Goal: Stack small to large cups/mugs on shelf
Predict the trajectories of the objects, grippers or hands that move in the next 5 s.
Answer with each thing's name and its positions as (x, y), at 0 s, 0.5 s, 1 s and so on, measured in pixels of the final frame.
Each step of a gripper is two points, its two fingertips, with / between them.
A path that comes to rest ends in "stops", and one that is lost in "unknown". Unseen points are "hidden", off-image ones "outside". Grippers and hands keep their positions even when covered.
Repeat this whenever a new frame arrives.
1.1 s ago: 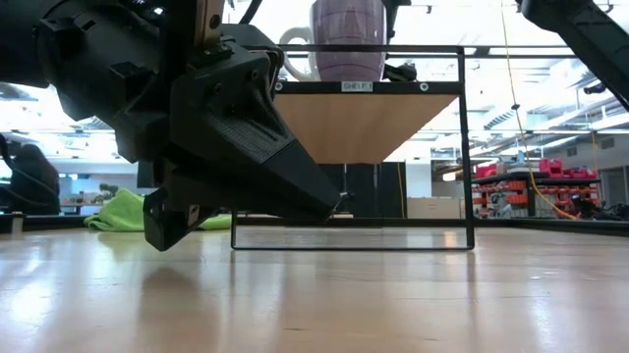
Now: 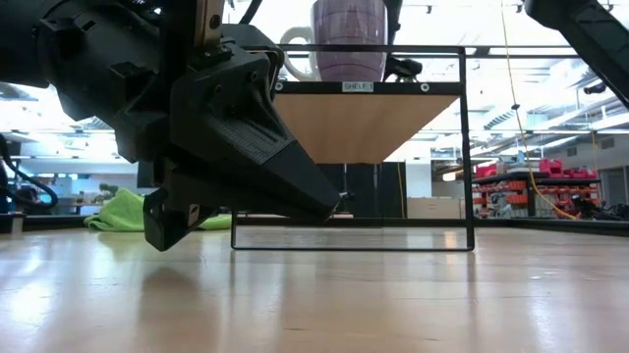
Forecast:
robot's left gripper: (331, 208)/(333, 204) (330, 209)/(333, 203) (336, 203)/(341, 196) (339, 199)/(342, 193) (398, 53)/(400, 46) outside outside outside outside outside outside
robot's right gripper: (362, 101)/(368, 103) (377, 55)/(382, 58) outside outside outside outside outside outside outside outside outside

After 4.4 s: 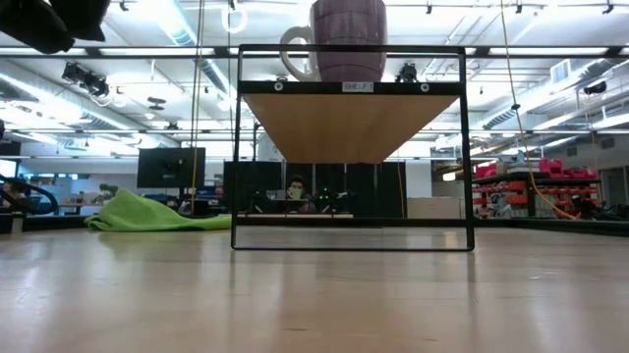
robot's left gripper: outside outside outside outside outside outside outside (149, 70)/(147, 67) stops
robot's right gripper: outside outside outside outside outside outside (554, 10)/(543, 19) (502, 98)/(503, 101) (499, 103)/(500, 105) stops

